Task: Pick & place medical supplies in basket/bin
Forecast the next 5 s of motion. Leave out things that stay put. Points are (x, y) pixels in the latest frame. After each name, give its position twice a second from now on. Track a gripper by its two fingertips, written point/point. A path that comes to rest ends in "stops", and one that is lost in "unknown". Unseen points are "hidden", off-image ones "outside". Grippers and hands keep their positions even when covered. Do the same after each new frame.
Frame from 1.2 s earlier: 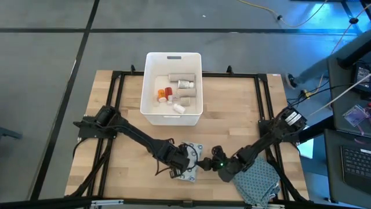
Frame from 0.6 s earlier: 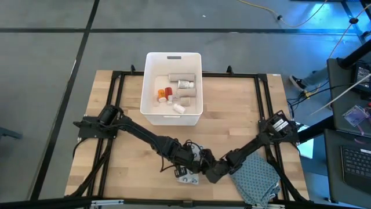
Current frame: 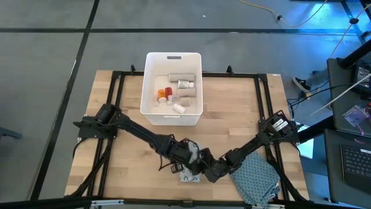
folded light cloth with ring pattern: (190, 163) (190, 155) (191, 104) (171, 82) (172, 97) (175, 103) (175, 109) (173, 111) (171, 111) stops
robot's left gripper: (177, 155)/(178, 156) (171, 132)/(172, 136) (156, 113)/(157, 117) (148, 106)/(149, 109) (142, 102)/(143, 104) (140, 99)/(141, 101) (140, 98)/(141, 100) (140, 98)/(141, 100) (139, 98)/(140, 100) (131, 89)/(132, 90) (130, 94)/(130, 95)
robot's right gripper: (187, 165)/(191, 164) (187, 163)/(190, 160) (192, 113)/(194, 107) (175, 84)/(177, 78) (174, 102)/(174, 98) (179, 110)/(179, 105) (179, 117)/(179, 111) (180, 121)/(178, 112) (170, 115)/(168, 105) (186, 114)/(185, 100) (214, 116)/(215, 103)

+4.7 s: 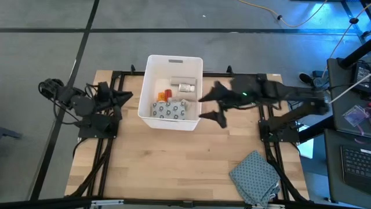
robot's left gripper: (133, 93)/(133, 94) (132, 102)/(132, 103) (136, 102)/(136, 102) (140, 97)/(141, 97) (138, 90)/(138, 91) stops
robot's right gripper: (197, 116)/(197, 101) (222, 114)/(224, 102) (229, 116)/(229, 105) (231, 116)/(230, 104) (230, 116)/(230, 104) (232, 118)/(231, 107) (233, 113)/(234, 103) stops

